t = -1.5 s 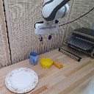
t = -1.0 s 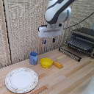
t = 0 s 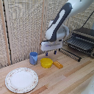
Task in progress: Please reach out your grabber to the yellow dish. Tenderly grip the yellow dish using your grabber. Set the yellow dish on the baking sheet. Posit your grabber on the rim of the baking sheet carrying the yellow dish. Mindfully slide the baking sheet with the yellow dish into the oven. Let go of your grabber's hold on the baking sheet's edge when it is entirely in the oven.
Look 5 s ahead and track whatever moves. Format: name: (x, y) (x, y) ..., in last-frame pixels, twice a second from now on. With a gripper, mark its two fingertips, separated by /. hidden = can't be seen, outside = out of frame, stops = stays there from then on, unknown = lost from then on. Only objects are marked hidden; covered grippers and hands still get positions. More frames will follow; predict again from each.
yellow dish: (47, 63) (46, 63) (45, 63) (44, 63) (46, 54) (48, 43) (51, 36) (56, 32) (62, 30) (70, 31) (76, 33)
gripper: (55, 53)/(48, 55) (55, 60)/(48, 61) (53, 62)/(47, 63) (51, 62)/(50, 63) (52, 53)/(52, 54) (54, 44)/(54, 44) (57, 38)/(56, 38) (60, 34)/(59, 34) (67, 33)/(66, 33) (75, 34)/(75, 34) (82, 35)/(82, 35)

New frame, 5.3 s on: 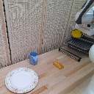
yellow dish: (77, 34) (77, 36) (77, 40) stops
gripper: (83, 36)/(83, 36) (83, 38)/(83, 38) (83, 42)/(83, 42) (82, 42)/(82, 42) (85, 42)/(81, 40) (89, 34)/(82, 32) (91, 31)/(82, 31) (89, 30)/(80, 30) (89, 29)/(80, 30) (90, 26)/(81, 28) (92, 24)/(83, 27)

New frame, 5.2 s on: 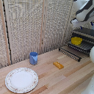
gripper: (93, 24)/(83, 28) (91, 25)/(83, 30) (87, 30)/(79, 35) (83, 33)/(77, 38) (80, 34)/(75, 40) (77, 35)/(74, 42) (72, 38)/(69, 44) (73, 42)/(70, 48) (74, 43)/(72, 49) (73, 46)/(73, 47) (73, 45)/(73, 46)

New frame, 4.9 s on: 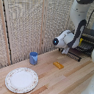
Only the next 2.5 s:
yellow dish: (78, 41) (79, 40) (80, 39) (82, 39) (84, 38) (85, 37)
grey ribbed baking sheet: (82, 43) (82, 42) (84, 41) (86, 41) (87, 40) (89, 39)
gripper: (73, 46)/(73, 46) (73, 43)/(73, 44) (74, 44)/(74, 44) (77, 43)/(77, 44) (81, 42)/(81, 43) (81, 42)/(81, 43)

